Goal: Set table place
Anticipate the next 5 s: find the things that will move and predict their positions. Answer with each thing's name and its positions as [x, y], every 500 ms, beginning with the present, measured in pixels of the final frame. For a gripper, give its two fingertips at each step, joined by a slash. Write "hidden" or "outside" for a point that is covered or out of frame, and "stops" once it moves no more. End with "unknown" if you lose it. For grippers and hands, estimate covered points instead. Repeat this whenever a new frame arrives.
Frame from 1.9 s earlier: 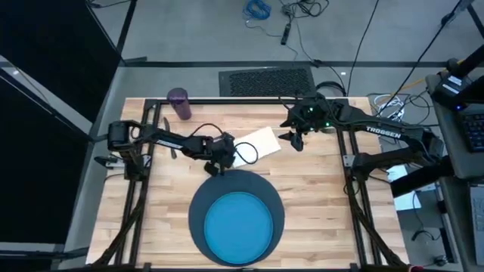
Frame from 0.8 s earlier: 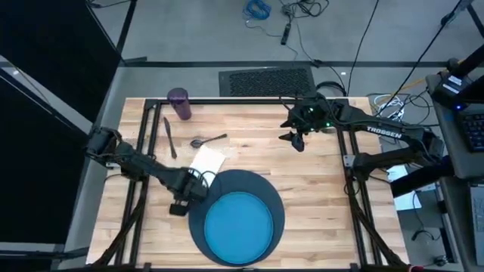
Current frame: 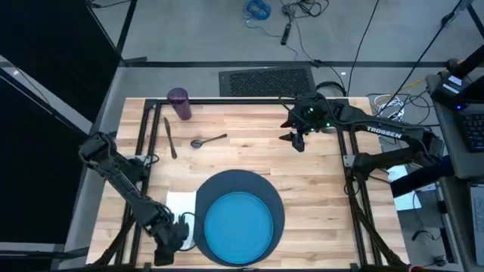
left gripper: [180, 215]/[182, 216] [178, 215]/[182, 216] [176, 214]/[184, 215] [174, 207]/[188, 210] [181, 169]/[201, 175] [186, 130]/[203, 137] [206, 128]/[219, 141] [213, 128]/[224, 143] stops
right gripper: [281, 126]/[279, 138] [281, 126]/[279, 138] [281, 126]/[279, 138] [280, 126]/[279, 137] [280, 125]/[278, 137] [289, 115]/[286, 126] [304, 114]/[299, 126] [310, 117]/[305, 130] [314, 120]/[309, 133] [313, 124]/[309, 133] [309, 128]/[307, 131]

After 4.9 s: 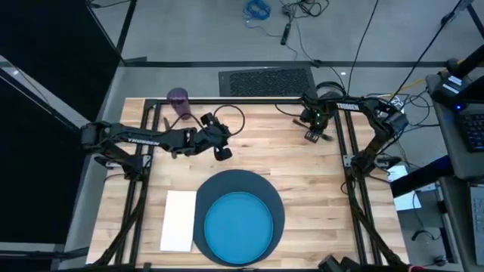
metal fork: [312, 130] [301, 132] [277, 138] [265, 134] [261, 131] [259, 130] [259, 130] [259, 129] [259, 129] [257, 128] [252, 129]
left gripper: [216, 128]/[226, 143] [218, 128]/[228, 142] [239, 128]/[244, 137] [244, 128]/[245, 136] [244, 128]/[244, 134] [246, 130]/[246, 133] [248, 129]/[248, 132] [248, 128]/[248, 131] [247, 128]/[247, 131] [244, 128]/[244, 130] [237, 130]/[237, 132]
right gripper: [312, 128]/[309, 131] [301, 130]/[299, 133] [277, 136]/[277, 139] [267, 133]/[267, 136] [264, 130]/[264, 133] [263, 129]/[263, 132] [263, 128]/[263, 132] [264, 125]/[264, 134] [266, 122]/[266, 136] [271, 118]/[270, 133] [276, 115]/[274, 131]

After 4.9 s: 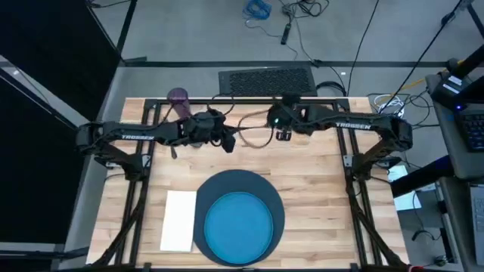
metal fork: [256, 128] [237, 135] [222, 146] [223, 176] [215, 217] [218, 220] [225, 219] [233, 220] stops
left gripper: [241, 128]/[241, 130] [221, 139]/[221, 141] [204, 152]/[205, 154] [201, 181]/[202, 183] [195, 219]/[195, 222] [200, 223]/[201, 225] [208, 222]/[209, 225] [206, 220]/[210, 230] [207, 213]/[215, 227] [222, 208]/[231, 221] [231, 212]/[238, 224]
right gripper: [275, 115]/[273, 131] [283, 115]/[279, 130] [289, 115]/[283, 130] [288, 117]/[281, 132] [285, 124]/[279, 139] [284, 135]/[277, 149] stops

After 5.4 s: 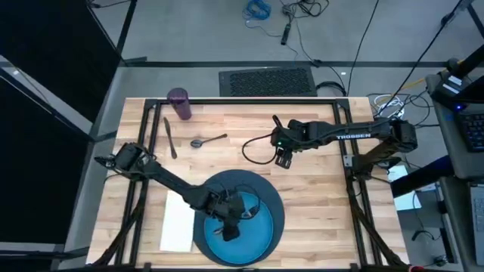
metal fork: [236, 221] [235, 218] [224, 216] [205, 214] [185, 211] [179, 214] [184, 214] hidden hidden [163, 196] [172, 207]
left gripper: [232, 214]/[238, 224] [234, 215]/[237, 220] [222, 215]/[224, 218] [203, 213]/[205, 216] [183, 212]/[186, 214] [177, 215]/[180, 216] [181, 215]/[185, 217] [182, 209]/[186, 210] [179, 201]/[183, 202] [166, 196]/[170, 198] [170, 207]/[174, 209]
right gripper: [283, 138]/[278, 153] [283, 138]/[278, 153] [285, 138]/[280, 152] [288, 139]/[283, 151] [292, 139]/[287, 150] [293, 141]/[288, 151] [291, 144]/[287, 154] stops

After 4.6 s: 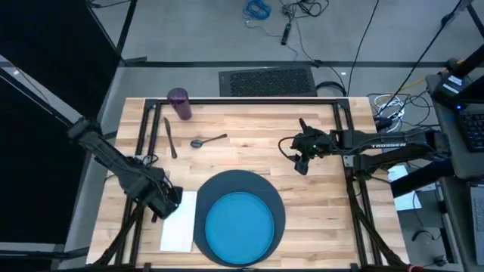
metal fork: [163, 196] [174, 210] [179, 216] [180, 218] stops
left gripper: [161, 196]/[165, 198] [172, 210]/[176, 211] [177, 216]/[181, 217] [178, 217]/[183, 218] [178, 217]/[185, 219] [176, 215]/[187, 217] [175, 208]/[190, 211] [183, 181]/[197, 187] [190, 155]/[204, 163] [189, 139]/[202, 145] [174, 138]/[188, 137]
right gripper: [290, 147]/[287, 157] [291, 147]/[288, 158] [292, 147]/[288, 158] [292, 147]/[288, 158] [292, 147]/[288, 158] [291, 147]/[288, 157] [286, 146]/[283, 157] [265, 143]/[263, 154] [245, 141]/[243, 151] [228, 138]/[227, 148] [218, 135]/[216, 145]

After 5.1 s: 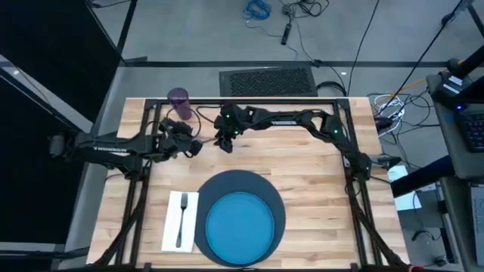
metal table knife: [170, 138] [170, 138] [170, 138] [170, 138] [171, 138] [174, 138] [180, 139] [195, 142] [214, 144] [234, 145] [246, 143]
metal spoon: [208, 141] [208, 141] [208, 141] [208, 141] [208, 141] [209, 140] [210, 140] [219, 139] [227, 139] hidden hidden
left gripper: [171, 138]/[185, 135] [168, 140]/[182, 137] [165, 142]/[180, 138] [166, 143]/[177, 139] [170, 142]/[175, 141] [173, 142]/[177, 141] [179, 144]/[183, 142] [195, 146]/[198, 145] [212, 147]/[216, 148] [231, 147]/[234, 149] [235, 145]/[242, 149]
right gripper: [216, 134]/[214, 144] [215, 135]/[213, 145] [215, 135]/[213, 146] [215, 136]/[213, 146] [216, 137]/[216, 142] [217, 137]/[217, 140] [218, 136]/[218, 139] [224, 135]/[225, 138] [230, 134]/[232, 137] [234, 134]/[236, 137] [237, 134]/[239, 137]

